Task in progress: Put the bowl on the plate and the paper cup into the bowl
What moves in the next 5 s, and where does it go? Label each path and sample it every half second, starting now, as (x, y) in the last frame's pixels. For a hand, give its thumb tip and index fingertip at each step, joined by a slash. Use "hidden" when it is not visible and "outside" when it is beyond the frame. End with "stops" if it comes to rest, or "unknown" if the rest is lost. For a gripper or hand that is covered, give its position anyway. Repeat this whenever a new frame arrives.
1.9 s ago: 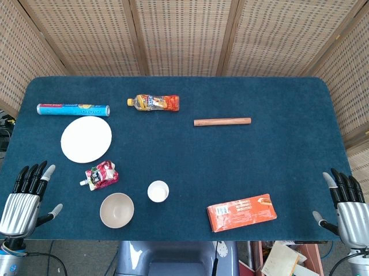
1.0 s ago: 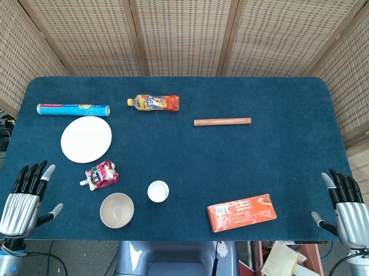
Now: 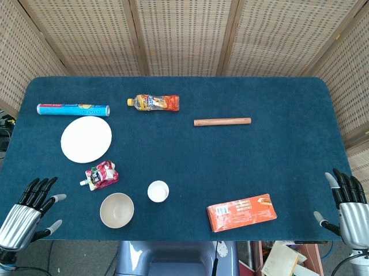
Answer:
beige bowl: (117, 210) (117, 210) (117, 210) (117, 210) (113, 206) (104, 196) (90, 171) (81, 148) (80, 136) (81, 135) (86, 136)
left robot hand: (61, 221)/(65, 196) (79, 223)/(86, 204) (94, 224)/(100, 209) (98, 221)/(104, 208) (100, 220)/(108, 208) (92, 211)/(98, 197) (81, 187)/(84, 172) (76, 165)/(76, 150) (78, 154)/(78, 139) (80, 151)/(80, 137) (83, 152)/(84, 137)
right robot hand: (315, 213)/(326, 174) (317, 212)/(328, 173) (319, 212)/(332, 173) (319, 212)/(332, 173) (319, 212)/(333, 173) (319, 213)/(332, 174) (318, 213)/(331, 174) (319, 213)/(332, 173) (320, 211)/(333, 171) stops

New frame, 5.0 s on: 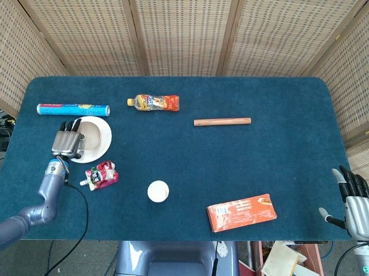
white paper cup: (158, 191) (158, 191) (158, 191) (158, 191) (158, 191) (158, 191) (158, 191) (158, 191) (157, 188) (136, 169) (101, 147)
left robot hand: (83, 152)/(84, 137) (85, 151)/(85, 137) (84, 151)/(85, 129) (91, 149)/(96, 122) (134, 167)/(143, 150) (155, 193)/(168, 178) (140, 196)/(151, 183) (146, 198)/(156, 187) (147, 197)/(155, 186) (127, 181)/(133, 168) (95, 160)/(99, 145)
right robot hand: (321, 209)/(333, 170) (322, 209)/(334, 170) (322, 209)/(337, 170) (323, 210)/(338, 171) (326, 210)/(342, 171) (331, 210)/(350, 171) (331, 210)/(349, 171) (332, 210)/(351, 171) (332, 211)/(351, 171) (331, 211)/(350, 172) (330, 211)/(349, 172)

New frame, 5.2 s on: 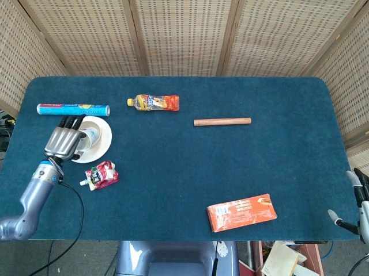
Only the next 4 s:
white paper cup: (86, 139) (70, 135) (74, 138) (80, 137) (84, 133) stops
left robot hand: (82, 152)/(85, 136) (68, 148)/(69, 131) (73, 150)/(74, 134) (79, 149)/(80, 132) (80, 147)/(81, 125) (79, 148)/(80, 123) (81, 147)/(83, 123) (88, 156)/(89, 128) (93, 170)/(93, 136)

